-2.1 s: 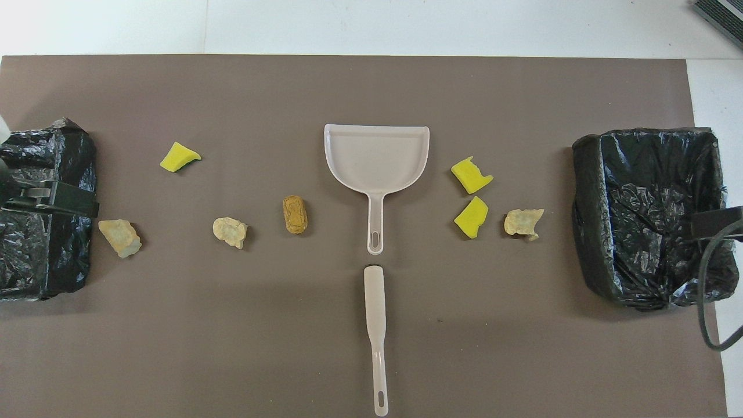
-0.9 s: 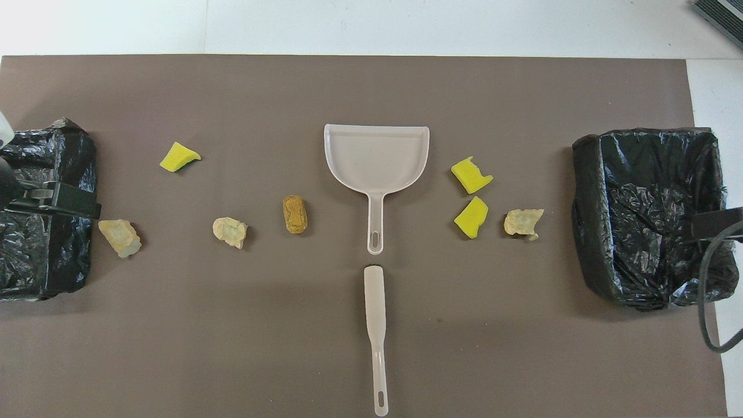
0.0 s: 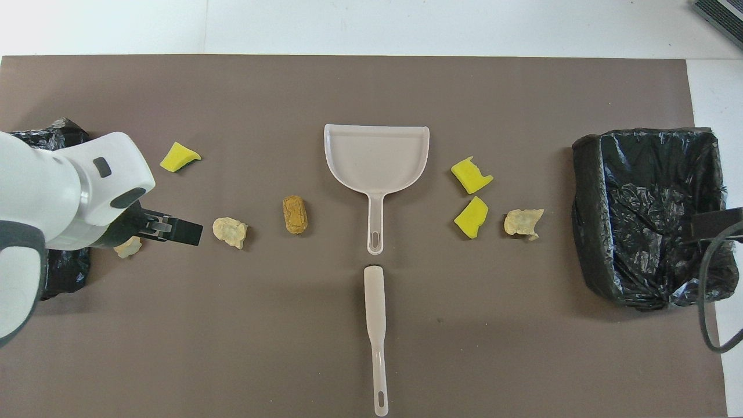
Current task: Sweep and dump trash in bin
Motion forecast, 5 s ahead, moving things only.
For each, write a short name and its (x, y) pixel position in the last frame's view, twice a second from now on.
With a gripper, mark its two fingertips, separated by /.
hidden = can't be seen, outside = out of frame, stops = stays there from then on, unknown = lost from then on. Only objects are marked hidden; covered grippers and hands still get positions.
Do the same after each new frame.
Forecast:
beige hand brush: (376, 337) (376, 337) (376, 337) (376, 337) (376, 337) (376, 337) (376, 337) (377, 338) (378, 338) (379, 337) (356, 314)
robot's left gripper: (191, 233)/(134, 221) (276, 256)/(224, 244) (348, 305)/(301, 288) (383, 350)/(339, 334) (398, 367)/(355, 353) (403, 368)/(360, 357) (398, 365)/(364, 359) (400, 373)/(370, 369) (395, 371)/(373, 369) (389, 369)/(376, 368) (371, 357)/(357, 357)

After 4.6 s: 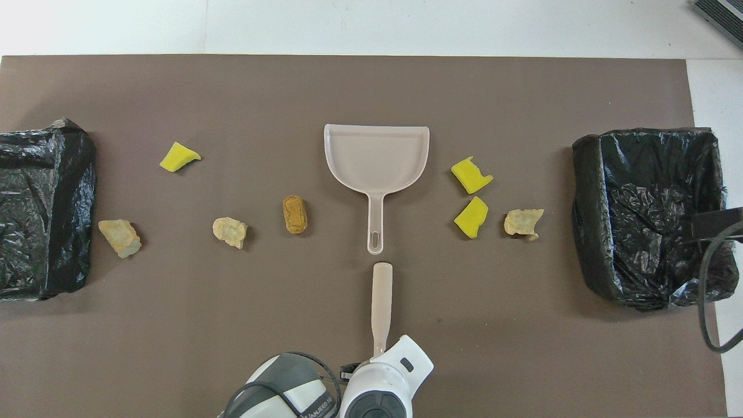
beige hand brush: (380, 337) (348, 308) (292, 267) (197, 230) (132, 238) (110, 267) (110, 260) (119, 238) (122, 218) (85, 213) (129, 214)
beige dustpan: (376, 168) (376, 168) (376, 168) (376, 168) (376, 168) (376, 168) (377, 168) (378, 168) (378, 167) (377, 160) (407, 163)
large pale food scrap: (120, 237) (120, 237) (120, 237) hidden hidden (123, 235) (129, 227) (138, 216) (146, 206) (148, 203) (161, 207)
robot's left gripper: (386, 367)/(373, 366) (364, 352)/(350, 353) (312, 302)/(297, 305) (224, 253)/(210, 258) (146, 261)/(131, 267) (118, 295)/(103, 300) (121, 305)/(105, 310) (146, 275)/(131, 279) (133, 249)/(117, 251) (86, 245)/(71, 245) (124, 244)/(111, 243)
robot's right gripper: outside/(689, 232) outside/(689, 232) outside/(688, 233) outside/(692, 245) (616, 221)/(551, 217) (447, 207)/(398, 201) (387, 227)/(344, 223) (396, 217)/(358, 213) (384, 219)/(369, 217) (390, 209)/(375, 210) (465, 205)/(452, 216)

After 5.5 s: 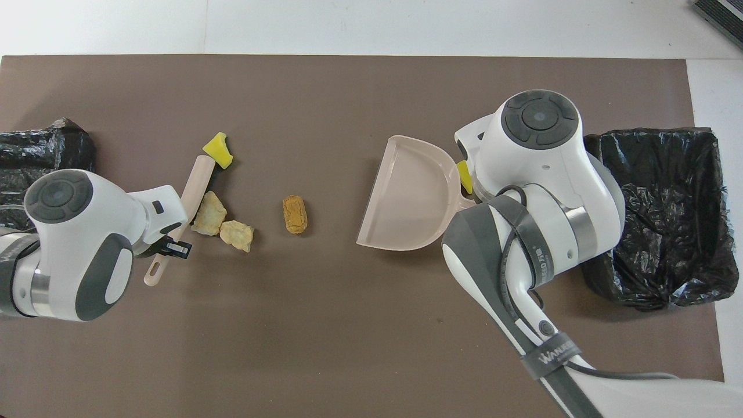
beige hand brush: (181, 218) (218, 236) (211, 211) (197, 170) (204, 179) (206, 207) (183, 236) (173, 251) (185, 262) (236, 271) (287, 275)
beige dustpan: (418, 196) (410, 219) (398, 227) (388, 231) stops
yellow and green sponge piece: (218, 150) (248, 166) (252, 159) (244, 143) (252, 157) (260, 186) (235, 214) (230, 221) (231, 221) (260, 222) (307, 222)
large pale food scrap: (209, 214) (246, 237) (253, 240) (252, 239) (252, 239) (252, 239) (252, 239) (252, 239) (252, 239) (275, 247) (317, 251)
small pale food scrap: (237, 235) (275, 253) (284, 255) (284, 255) (284, 255) (284, 255) (284, 255) (284, 255) (284, 255) (296, 266) (314, 276)
orange-brown nugget: (295, 214) (295, 214) (295, 214) (295, 214) (295, 214) (295, 214) (295, 214) (295, 214) (295, 214) (299, 213) (319, 207)
robot's left gripper: (176, 250)/(163, 246) (217, 275)/(205, 270) (198, 240)/(186, 233) (181, 194)/(170, 186) (182, 199)/(173, 191) (186, 236)/(178, 228) (161, 270)/(149, 263) (171, 290)/(158, 288) (180, 300)/(167, 299) (238, 300)/(225, 300) (297, 306)/(285, 307)
robot's right gripper: (487, 204)/(483, 219) (473, 217)/(471, 232) (457, 224)/(456, 239) (447, 229)/(445, 243) stops

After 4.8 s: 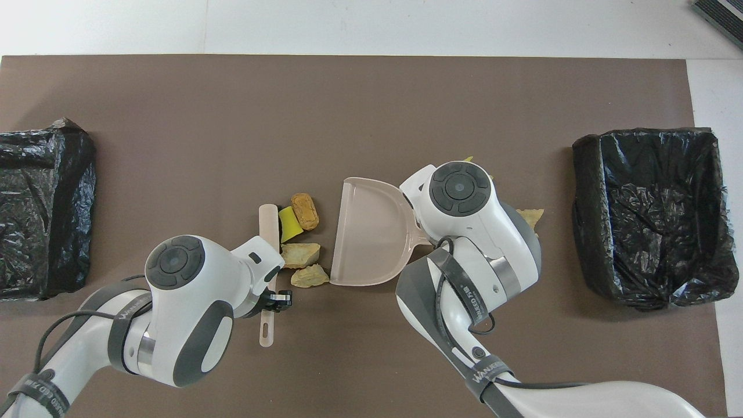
beige hand brush: (268, 274) (312, 277) (346, 275) (328, 256) (277, 226) (311, 236) (346, 263) (308, 247) (272, 243) (286, 270) (322, 314)
beige dustpan: (383, 232) (383, 232) (383, 232) (383, 232) (383, 232) (384, 231) (384, 231) (385, 229) (414, 213) (507, 184) (652, 189)
yellow and green sponge piece: (289, 223) (329, 224) (362, 230) (366, 230) (366, 229) (370, 229) (379, 234) (381, 229) (412, 214) (505, 187) (650, 193)
large pale food scrap: (300, 254) (340, 249) (373, 252) (375, 254) (374, 254) (375, 254) (382, 256) (382, 257) (414, 242) (504, 218) (648, 225)
small pale food scrap: (309, 276) (317, 275) hidden (351, 276) (350, 275) (346, 269) hidden (349, 270) (378, 254) (467, 229) (611, 236)
orange-brown nugget: (304, 211) (331, 201) (336, 192) (331, 190) (331, 190) (341, 192) (366, 196) (371, 197) (403, 180) (495, 147) (639, 151)
robot's left gripper: (273, 304)/(261, 304) (319, 307)/(307, 307) (368, 310)/(355, 311) (345, 292)/(331, 295) (282, 256)/(270, 257) (313, 266)/(301, 264) (353, 304)/(341, 300) (307, 283)/(293, 280) (273, 271)/(259, 274) (287, 301)/(273, 304) (337, 350)/(324, 351)
robot's right gripper: (442, 231)/(440, 245) (442, 231)/(440, 245) (442, 231)/(440, 246) (442, 231)/(440, 246) (442, 234)/(440, 248) (443, 239)/(439, 253) (443, 239)/(439, 253) (443, 239)/(439, 253) (465, 223)/(461, 237) (575, 199)/(570, 215) outside/(740, 230)

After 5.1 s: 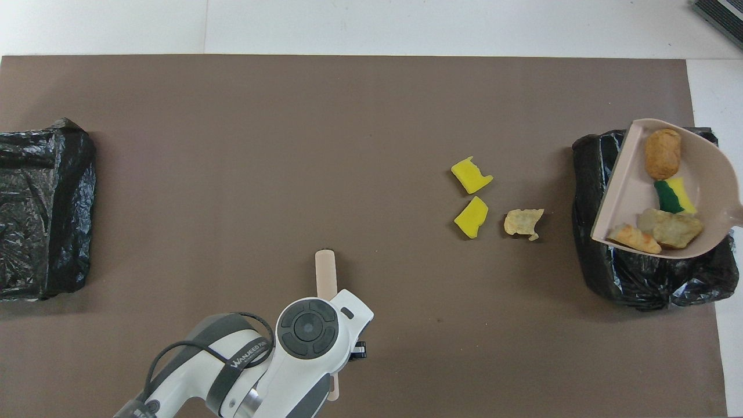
beige dustpan: (676, 192) (734, 209) (738, 213) (735, 213) (732, 212) (738, 215) (742, 220) (645, 195) (489, 180) (394, 160) (344, 152)
yellow and green sponge piece: (673, 195) (737, 207) (728, 211) (711, 211) (674, 206) (672, 202) (676, 201) hidden (676, 201) stops
large pale food scrap: (671, 228) (735, 242) (728, 243) (712, 240) (702, 246) (699, 251) (700, 248) hidden (702, 253) stops
small pale food scrap: (635, 238) (709, 259) (696, 255) (669, 246) (660, 243) (661, 243) (665, 244) hidden hidden (659, 244) (659, 244)
orange-brown nugget: (663, 153) (725, 172) (697, 192) (656, 211) (642, 217) (642, 217) (642, 217) hidden hidden (642, 217) (642, 217)
robot's left gripper: (337, 354)/(324, 355) (338, 352)/(319, 354) (327, 309)/(283, 321) (293, 245)/(248, 261) (220, 210)/(172, 217) (139, 211)/(89, 212) (95, 203)/(36, 201) (89, 204)/(29, 201) (85, 207)/(23, 203) stops
robot's right gripper: outside outside outside outside outside outside outside outside/(739, 243) (530, 242)/(512, 249) (399, 210)/(383, 210) (346, 202)/(331, 202)

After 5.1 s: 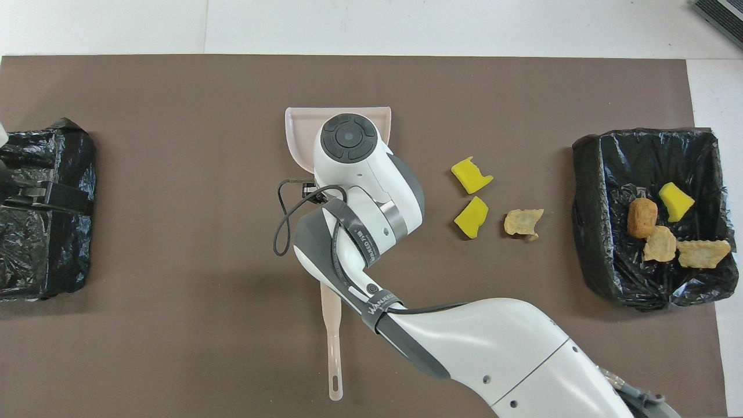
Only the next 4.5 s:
beige hand brush: (332, 323) (332, 323) (332, 323) (332, 323) (332, 323) (335, 323) (351, 319) (400, 299) (485, 261) (542, 233)
robot's left gripper: (84, 207)/(23, 203) (84, 207)/(22, 203) (84, 207)/(22, 203) (84, 207)/(22, 203) (90, 207)/(29, 202) (96, 189)/(35, 183) (143, 160)/(88, 152) (239, 146)/(191, 136) (315, 149)/(269, 143) (355, 181)/(311, 178)
robot's right gripper: (345, 203)/(330, 203) (360, 205)/(314, 205) (368, 282)/(315, 283) (352, 352)/(306, 354) (362, 352)/(321, 353) (353, 353)/(331, 354) (354, 351)/(342, 352) (406, 336)/(392, 337) (504, 287)/(489, 287) (566, 259)/(552, 260)

